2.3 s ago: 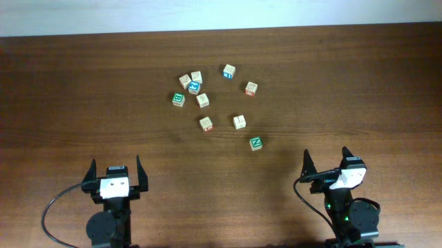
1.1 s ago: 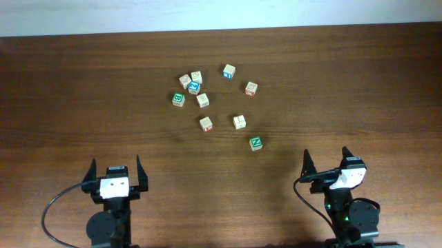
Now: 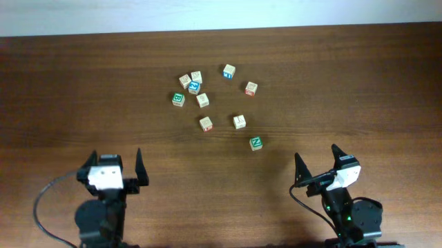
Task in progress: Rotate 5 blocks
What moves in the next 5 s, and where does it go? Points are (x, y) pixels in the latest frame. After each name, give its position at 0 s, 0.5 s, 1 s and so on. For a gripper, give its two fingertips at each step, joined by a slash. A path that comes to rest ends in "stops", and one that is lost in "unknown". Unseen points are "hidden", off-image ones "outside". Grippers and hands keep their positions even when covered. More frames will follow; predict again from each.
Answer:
wooden block marked I: (240, 122) (240, 122) (240, 122) (240, 122) (240, 122) hidden hidden hidden (228, 125) stops
robot's left gripper: (96, 151)/(137, 149) (106, 125)/(143, 126) (118, 91)/(154, 94) (170, 97)/(200, 105) (167, 102)/(187, 99) (159, 109)/(180, 105) (159, 109)/(181, 105) (158, 110)/(181, 107) (146, 101)/(169, 96) (146, 97)/(171, 92) (146, 97)/(171, 92)
robot's right gripper: (297, 154)/(331, 145) (289, 131)/(322, 122) (280, 95)/(311, 88) (269, 102)/(295, 98) (233, 110)/(251, 108) (236, 118)/(247, 117) (232, 123)/(242, 121) (226, 128)/(233, 127) (238, 123)/(253, 123) (249, 147)/(263, 145) (243, 127)/(248, 127)

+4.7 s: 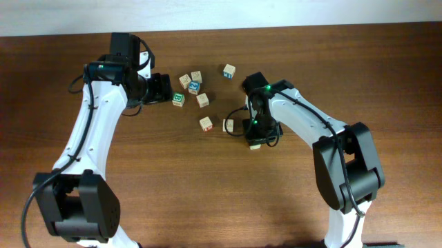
green N block: (255, 143) (247, 134) (240, 125) (241, 124) (241, 124) (241, 124) (239, 123) stops
wooden block with red E side: hidden hidden hidden (251, 89) hidden (256, 116) (252, 123) (250, 125) (249, 125) hidden hidden
robot's left gripper: (146, 97)/(171, 92) (146, 97)/(171, 92) (146, 97)/(172, 92) (146, 97)/(172, 92) (146, 97)/(172, 92) (146, 98)/(172, 92) (146, 97)/(172, 92) (146, 97)/(172, 92) (140, 97)/(166, 90) (84, 113)/(107, 96) (84, 114)/(107, 98)
robot's right gripper: (252, 144)/(257, 143) (242, 124)/(247, 124) (234, 127)/(248, 126) (243, 77)/(257, 78) (244, 85)/(256, 88) (251, 103)/(257, 104) (251, 125)/(258, 126) (242, 123)/(255, 124) (214, 88)/(232, 85) (192, 123)/(205, 117) (205, 126)/(215, 122)

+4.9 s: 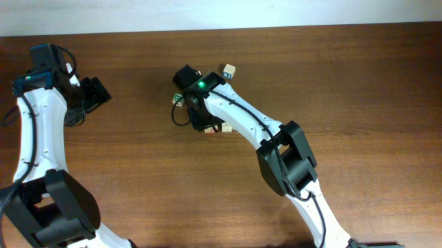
wooden block with red side: (210, 126) (216, 126) (220, 125) (220, 125) (220, 125) (221, 126) (222, 126) (222, 126) (222, 126) (221, 129) (220, 130)
wooden block with blue side: hidden hidden hidden hidden (205, 123) (206, 124) (207, 125) (207, 125) (207, 125) (209, 131) (210, 134)
robot's left gripper: (84, 114)/(107, 98) (84, 115)/(107, 98) (84, 115)/(108, 98) (84, 115)/(108, 98) (84, 115)/(108, 98) (84, 115)/(108, 98) (158, 107)/(158, 107) (177, 114)/(177, 114) (192, 120)/(192, 120) (201, 119)/(201, 119) (215, 117)/(215, 117)
robot's right gripper: (203, 125)/(213, 121) (210, 124)/(220, 120) (193, 96)/(210, 89) (197, 100)/(208, 95) (200, 117)/(205, 116) (198, 121)/(211, 120) (251, 57)/(260, 57) (265, 116)/(270, 116) (263, 126)/(268, 126) (259, 125)/(263, 125) (256, 125)/(260, 125)

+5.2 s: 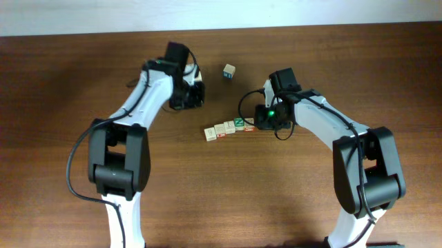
wooden block marked I: (229, 127) (231, 125) (233, 121) (234, 117) hidden hidden hidden (235, 118) hidden hidden hidden
green N block: (239, 124) (240, 121) (242, 117) (244, 113) hidden hidden hidden (256, 124) hidden (256, 124) (256, 124)
wooden block with red E side: (249, 125) (249, 123) (249, 122) (250, 121) (253, 123) (259, 126) hidden (265, 129) hidden (265, 129) (265, 129)
wooden block with red side: (220, 130) (222, 128) (224, 126) (227, 124) (227, 126) (228, 131) (222, 142) (218, 147) stops
wooden block with blue side: (210, 134) (212, 133) (215, 131) (218, 130) (218, 130) (217, 130) (213, 130) (210, 131) (208, 137) (206, 143) (207, 143)
robot's left gripper: (201, 104)/(201, 104) (204, 138)/(204, 138) (212, 130)/(212, 130) (203, 125)/(203, 125) (142, 101)/(145, 99) (142, 102)/(145, 100) (151, 103)/(153, 102) (153, 103)/(155, 102) (147, 102)/(149, 101) (155, 106)/(157, 105) (191, 113)/(191, 113)
robot's right gripper: (256, 123)/(260, 123) (256, 122)/(260, 122) (257, 124)/(261, 124) (261, 118)/(266, 118) (220, 104)/(233, 98) (231, 122)/(241, 118) (225, 131)/(232, 130) (211, 126)/(219, 125) (203, 134)/(210, 131) (211, 131)/(221, 129) (228, 150)/(229, 149)

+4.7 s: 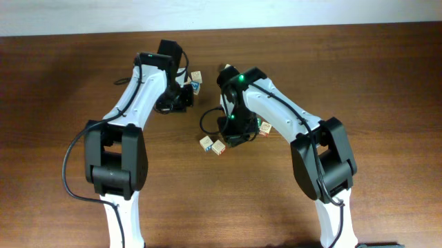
wooden block with red side: (218, 147) (217, 148) (214, 151) (219, 153) (222, 154) (218, 152) (210, 150) (209, 150) hidden hidden hidden
wooden block with blue side: (207, 143) (207, 143) (207, 143) (210, 149) (211, 152) (207, 150) (200, 148) stops
robot's left gripper: (184, 109)/(184, 109) (200, 120)/(200, 120) (203, 130)/(203, 130) (202, 152)/(202, 152) (206, 154)/(206, 154) (202, 153)/(202, 153) (194, 151)/(194, 151) (161, 125)/(176, 123) (135, 115)/(150, 110) stops
robot's right gripper: (230, 146)/(231, 146) (227, 150)/(227, 150) (226, 147)/(226, 147) (263, 128)/(263, 128) (231, 156)/(232, 156) (223, 149)/(224, 149) (216, 145)/(216, 145) (222, 151)/(223, 151) (214, 161)/(214, 161) (212, 161)/(213, 160) (210, 158)/(210, 157)

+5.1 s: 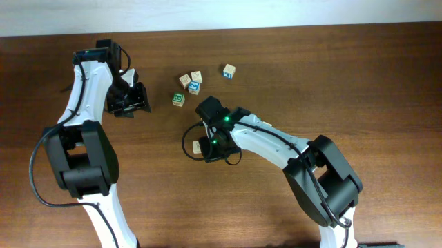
wooden block marked I: hidden hidden hidden hidden (235, 118) hidden hidden (229, 143) (227, 146) (225, 148) (220, 148)
robot's right gripper: (209, 157)/(210, 157) (212, 157)/(212, 157) (218, 146)/(219, 146) (215, 151)/(216, 150) (250, 106)/(261, 106) (232, 117)/(241, 112) (232, 120)/(239, 117) (224, 145)/(232, 145) (218, 140)/(228, 140) (236, 155)/(236, 155) (230, 153)/(230, 153)

